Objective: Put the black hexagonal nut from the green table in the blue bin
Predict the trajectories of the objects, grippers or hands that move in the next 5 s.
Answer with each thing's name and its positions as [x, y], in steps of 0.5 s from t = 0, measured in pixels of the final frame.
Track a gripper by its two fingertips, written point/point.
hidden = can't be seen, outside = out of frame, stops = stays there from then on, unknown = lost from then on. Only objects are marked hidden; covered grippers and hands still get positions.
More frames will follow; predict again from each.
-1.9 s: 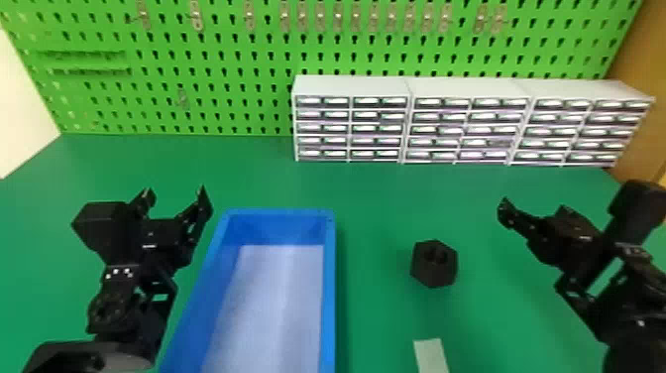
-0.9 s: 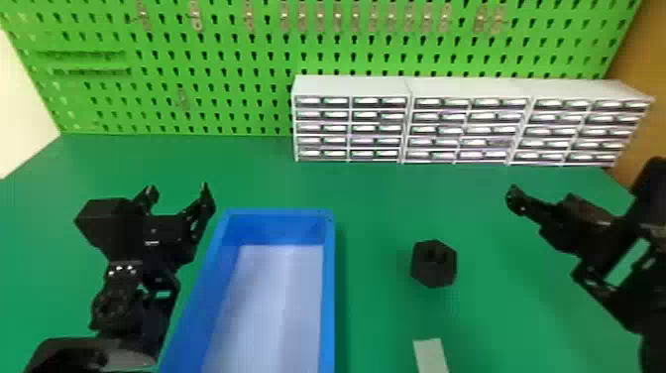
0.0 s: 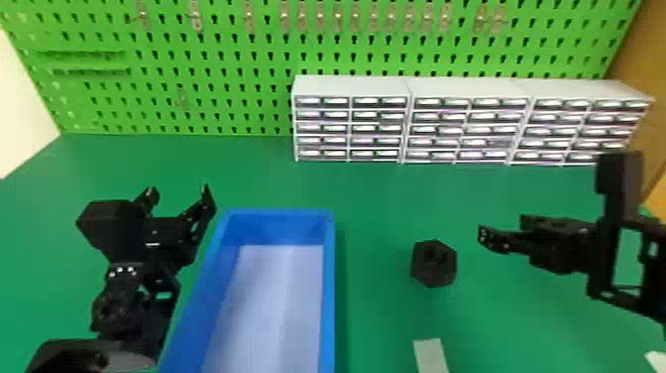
robot's right gripper: [477, 226]/[516, 217] [463, 255]/[502, 241] [461, 270]/[499, 255] [457, 278]/[495, 263] [456, 278]/[494, 264] [451, 266]/[488, 252] [449, 255]/[485, 241] [454, 246]/[490, 234] [442, 241]/[477, 230] [438, 242]/[473, 229] [433, 242]/[466, 227]

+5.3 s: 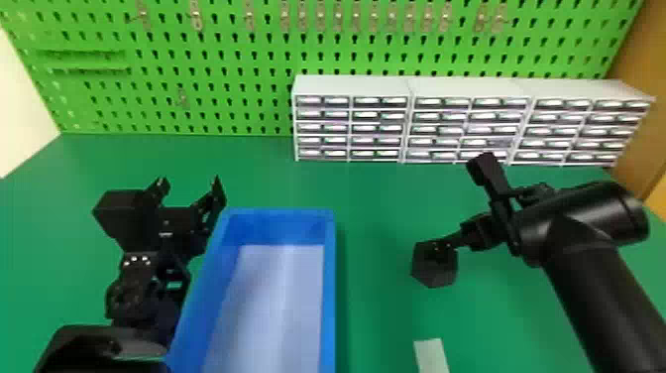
black hexagonal nut: [434, 264] [434, 264] [434, 264] [434, 264] [435, 268] [441, 275] [441, 267] [444, 265] [446, 257] [441, 226] [437, 196]
robot's right gripper: [433, 242]/[466, 227] [437, 249]/[469, 230] [437, 244]/[468, 225] [433, 247]/[465, 228] [435, 258]/[466, 239] [437, 269]/[466, 251] [441, 270]/[452, 263] [444, 268]/[456, 262] [445, 254]/[457, 249] [454, 230]/[462, 228] [455, 193]/[464, 191]

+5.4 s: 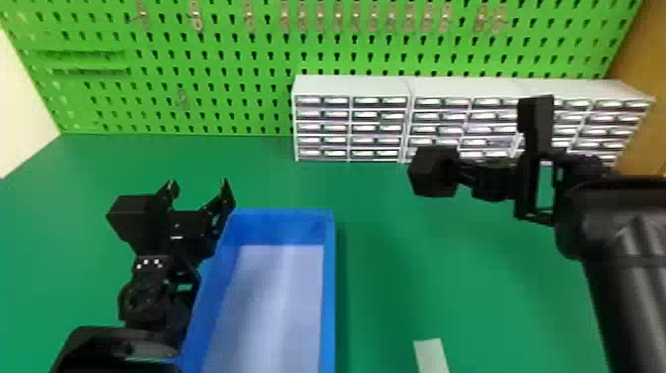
black hexagonal nut: [433, 172] [380, 180] [328, 189] [282, 209] [253, 231] [257, 247] [289, 256] stops
robot's left gripper: [184, 180]/[228, 179] [172, 176]/[217, 174] [168, 176]/[213, 174] [166, 174]/[211, 172] [164, 174]/[210, 171] [162, 174]/[207, 171] [162, 174]/[208, 171] [163, 174]/[208, 172] [164, 176]/[210, 173] stops
robot's right gripper: [435, 165]/[444, 163] [389, 163]/[397, 159] [329, 177]/[337, 172] [280, 196]/[289, 189] [250, 219]/[259, 211] [237, 237]/[264, 214] [241, 240]/[276, 208] [274, 205]/[309, 181] [367, 130]/[408, 115] [466, 116]/[516, 118] [492, 156]/[544, 162]

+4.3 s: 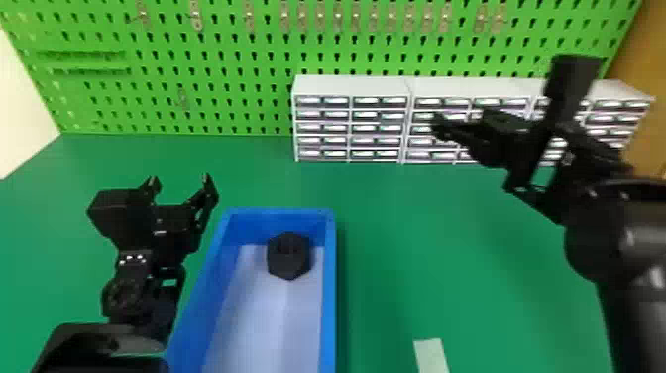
robot's left gripper: [165, 176]/[211, 174] [166, 177]/[212, 174] [167, 181]/[212, 179] [168, 192]/[213, 190] [180, 202]/[224, 200] [190, 209]/[233, 207] [198, 203]/[241, 203] [197, 201]/[241, 201] stops
robot's right gripper: [432, 113]/[478, 108] [491, 139]/[543, 144] [490, 181]/[542, 187] [482, 209]/[538, 210] [485, 206]/[544, 206] [486, 206]/[546, 207] [481, 206]/[541, 206] stops

